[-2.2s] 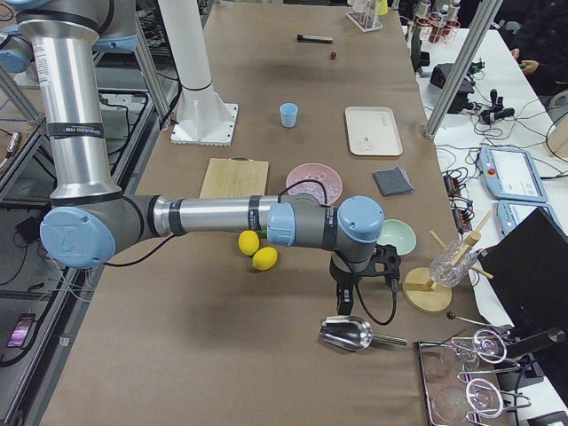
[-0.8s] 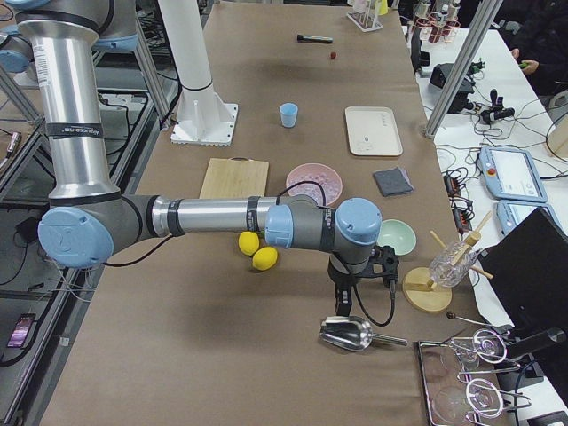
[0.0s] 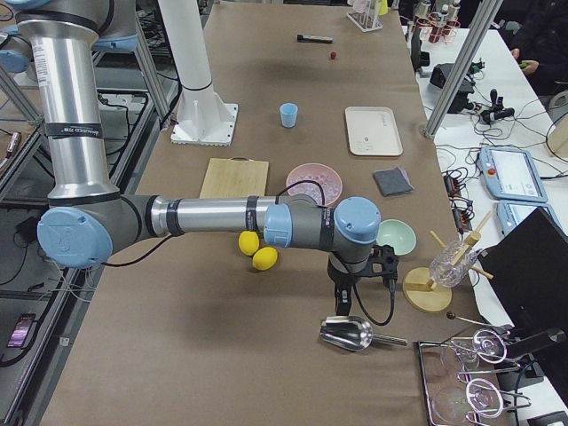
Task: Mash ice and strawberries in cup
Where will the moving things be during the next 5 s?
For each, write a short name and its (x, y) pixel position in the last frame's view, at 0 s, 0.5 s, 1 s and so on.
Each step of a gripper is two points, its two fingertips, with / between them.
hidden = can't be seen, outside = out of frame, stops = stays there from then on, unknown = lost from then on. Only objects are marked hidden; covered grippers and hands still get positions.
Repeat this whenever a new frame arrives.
robot's right gripper: (339, 276)/(340, 309) (343, 272)/(345, 305) (356, 221)/(360, 249) (351, 170)/(351, 193) (336, 158)/(336, 177) (324, 168)/(324, 188) (318, 169)/(316, 187) (316, 173)/(314, 191) (313, 177)/(311, 191) (311, 183)/(310, 191) (310, 184)/(310, 190)

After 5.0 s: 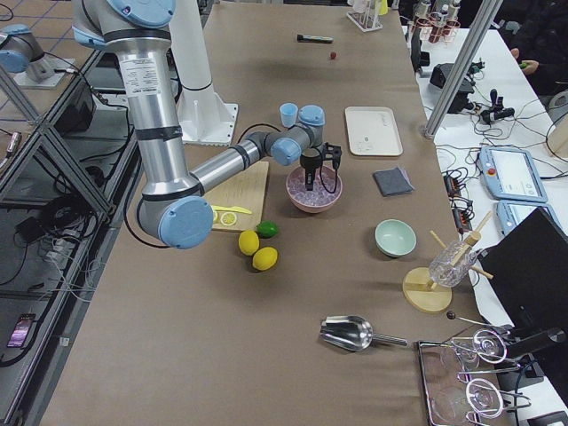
clear ice cube: (309, 190) (314, 183) (310, 157) (304, 129) (298, 115) (290, 109) hidden hidden hidden hidden hidden
robot's right gripper: (310, 185)/(310, 190) (315, 177)/(314, 183) (322, 150)/(321, 156) (309, 123)/(308, 128) (293, 104)/(292, 110) (289, 102)/(289, 107) (288, 103)/(287, 108) (287, 101)/(287, 108) (289, 97)/(289, 110) (299, 115)/(300, 129) (307, 144)/(311, 159)

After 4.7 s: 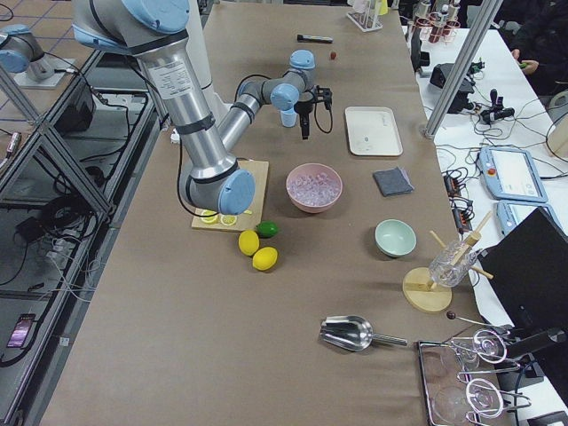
robot's right gripper: (304, 126)/(305, 140) (307, 154)/(311, 169) (309, 173)/(312, 190) (315, 167)/(314, 183) (314, 164)/(312, 178) (305, 172)/(301, 184) (301, 175)/(296, 187) (299, 173)/(295, 182) (298, 171)/(293, 179) (296, 176)/(291, 183) (295, 178)/(291, 184)

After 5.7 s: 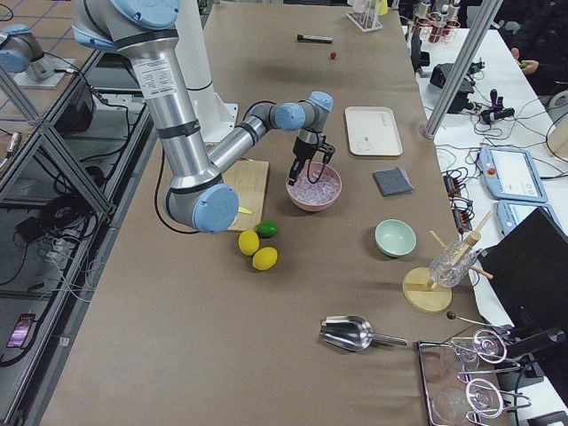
clear ice cube: (292, 185) (299, 183) (306, 172) (308, 145) (305, 120) (300, 110) (295, 102) (292, 105) (288, 108) hidden hidden
robot's right gripper: (293, 182)/(291, 186) (298, 183)/(296, 186) (309, 170)/(307, 173) (310, 138)/(309, 142) (306, 115)/(305, 119) (301, 104)/(301, 108) (295, 94)/(295, 98) (292, 97)/(291, 101) (290, 101)/(289, 105) (293, 100)/(292, 112) (308, 123)/(307, 135)

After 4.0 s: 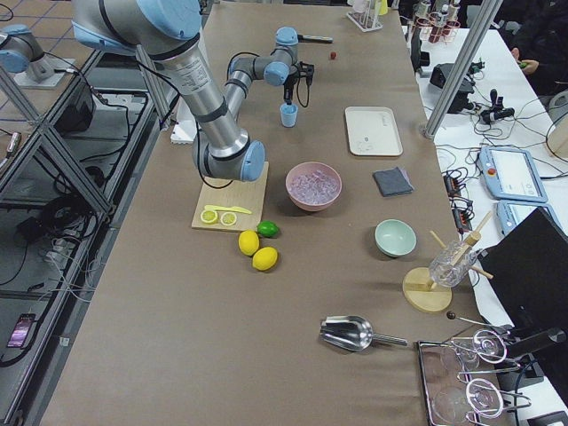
robot's right gripper: (290, 101)/(289, 105) (294, 100)/(292, 112) (308, 124)/(307, 135) (318, 144)/(315, 155) (311, 163)/(309, 172) (303, 180)/(302, 188) (297, 187)/(295, 194) stops

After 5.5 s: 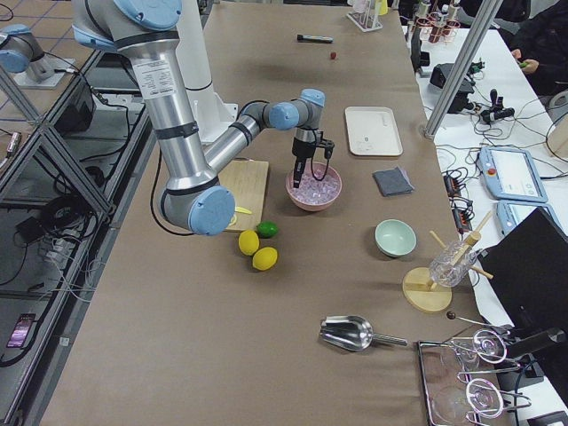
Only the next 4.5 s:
clear ice cube: (296, 188) (307, 163) (305, 139) (302, 116) (298, 108) (292, 108) hidden hidden hidden hidden
robot's right gripper: (297, 184)/(296, 187) (310, 159)/(309, 163) (307, 134)/(307, 138) (302, 110)/(303, 114) (293, 96)/(294, 100) (290, 100)/(291, 104) (290, 102)/(291, 106) (293, 98)/(295, 112) (306, 114)/(308, 130) (326, 135)/(327, 152)

